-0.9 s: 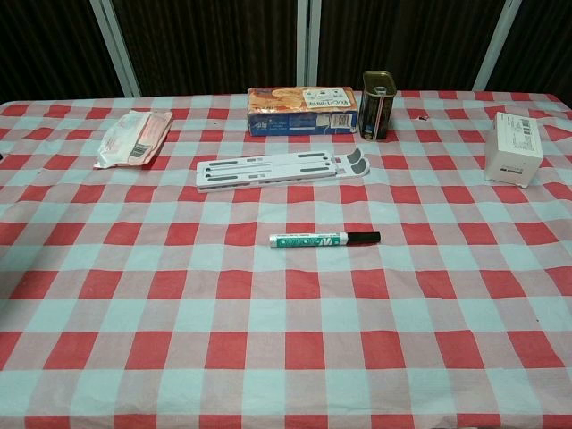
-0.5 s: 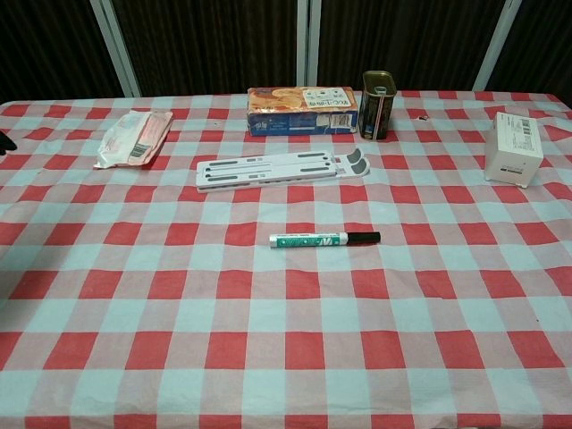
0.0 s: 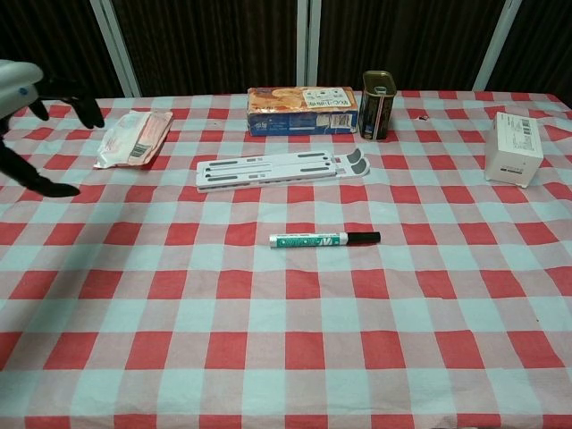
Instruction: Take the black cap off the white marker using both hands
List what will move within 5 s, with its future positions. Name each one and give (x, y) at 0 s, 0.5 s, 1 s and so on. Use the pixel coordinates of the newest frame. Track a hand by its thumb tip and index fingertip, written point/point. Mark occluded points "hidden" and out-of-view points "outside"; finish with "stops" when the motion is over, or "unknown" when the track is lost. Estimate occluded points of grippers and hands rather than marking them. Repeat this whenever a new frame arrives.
white marker with green label: (316, 240) (316, 240) (316, 240) (316, 240) (316, 240) (316, 238) (316, 236) (321, 226) (336, 209) (337, 201) (337, 197)
black marker cap: (364, 238) (364, 238) (364, 238) (364, 238) (364, 238) (363, 237) (363, 234) (370, 221) (386, 202) (388, 196) (388, 192)
left robot hand: (80, 191)/(101, 126) (207, 221)/(221, 171) (289, 245)/(296, 207) (294, 255)/(299, 222) (299, 253)/(302, 225) (298, 251)/(297, 229) (298, 248)/(295, 230) (302, 238)/(300, 221) (317, 221)/(312, 203) (318, 214)/(313, 196) (317, 209)/(313, 191)
right robot hand: outside outside outside outside outside outside outside outside (491, 210)/(480, 151) (422, 206)/(408, 166) (391, 204)/(380, 176)

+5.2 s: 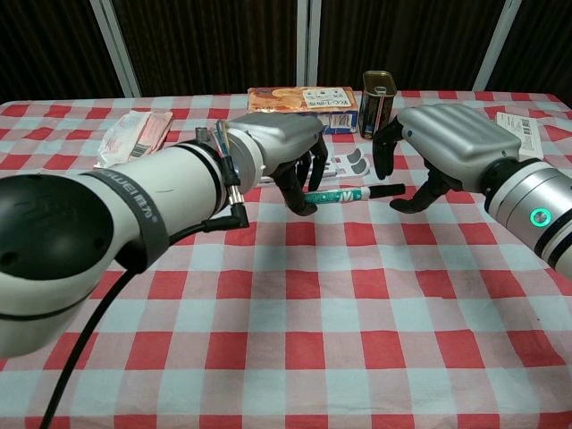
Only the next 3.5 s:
white marker with green label: (336, 196) (341, 198) (339, 199) (338, 199) (324, 194) (295, 197) (279, 214) (277, 222)
black marker cap: (387, 190) (391, 193) (390, 195) (389, 196) (374, 187) (359, 184) stops
left robot hand: (316, 208)/(312, 190) (320, 211)/(315, 193) (318, 212)/(314, 194) (318, 211)/(313, 193) (303, 205)/(298, 188) (275, 208)/(271, 191) (255, 215)/(257, 190) (176, 173)/(182, 125)
right robot hand: (390, 204)/(381, 179) (383, 208)/(375, 185) (380, 207)/(375, 188) (381, 206)/(380, 189) (392, 197)/(397, 187) (428, 193)/(434, 183) (481, 192)/(483, 171) outside

